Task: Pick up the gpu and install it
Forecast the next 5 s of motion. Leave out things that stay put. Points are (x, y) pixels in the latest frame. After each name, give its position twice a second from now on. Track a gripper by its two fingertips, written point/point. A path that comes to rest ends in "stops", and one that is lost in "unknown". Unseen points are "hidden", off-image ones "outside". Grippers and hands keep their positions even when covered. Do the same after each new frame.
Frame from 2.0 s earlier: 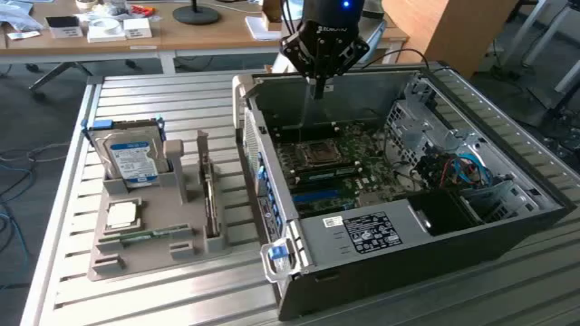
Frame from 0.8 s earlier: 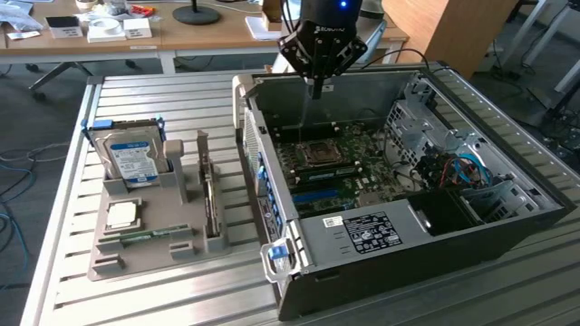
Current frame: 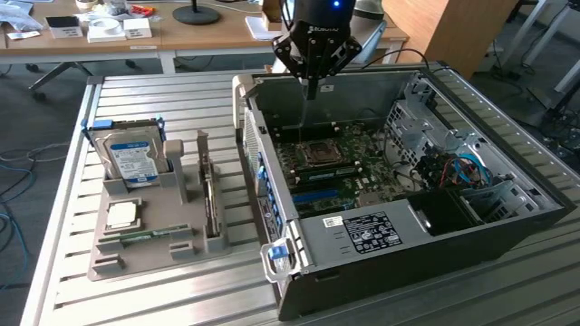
gripper: (308, 97)/(308, 97) (304, 97)/(303, 97) (297, 98)/(296, 98) (288, 99)/(288, 99) (280, 100)/(280, 100) (271, 101)/(271, 101) (263, 101)/(262, 101) (255, 102)/(254, 102) (247, 103)/(247, 103) stops

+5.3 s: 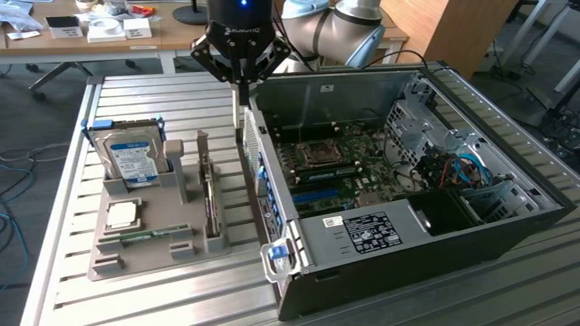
gripper: (243, 103)/(243, 103) (242, 103)/(242, 103) (242, 103)/(242, 103) (241, 103)/(241, 103) (238, 104)/(238, 104) (238, 104)/(237, 104) (236, 104)/(236, 104) (231, 104)/(231, 104) (223, 105)/(222, 105) stops

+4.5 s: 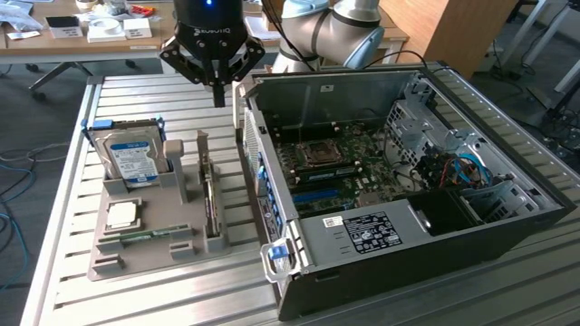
gripper: (220, 106)/(219, 106) (219, 106)/(219, 106) (219, 106)/(219, 106) (208, 107)/(207, 107) (204, 107)/(204, 107) (203, 107)/(203, 107) (202, 107)/(201, 107) (199, 108)/(199, 108) (196, 108)/(195, 108) (194, 113)/(194, 113) (193, 119)/(193, 119)

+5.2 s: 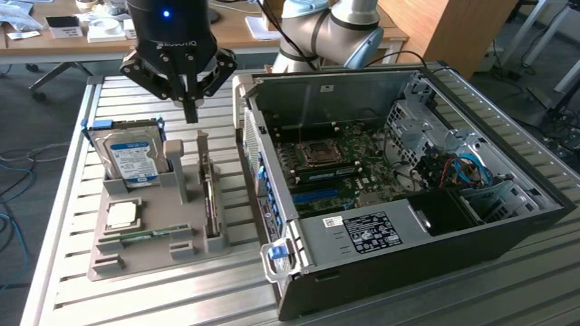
gripper: (193, 121)/(192, 121) (192, 126)/(192, 126) (193, 133)/(192, 133) (193, 134)/(192, 134) (193, 136)/(193, 136) (193, 138)/(192, 138) (193, 138)/(192, 138) (193, 138)/(192, 138) (193, 138)/(192, 138) (200, 137)/(185, 139) (207, 136)/(177, 138)

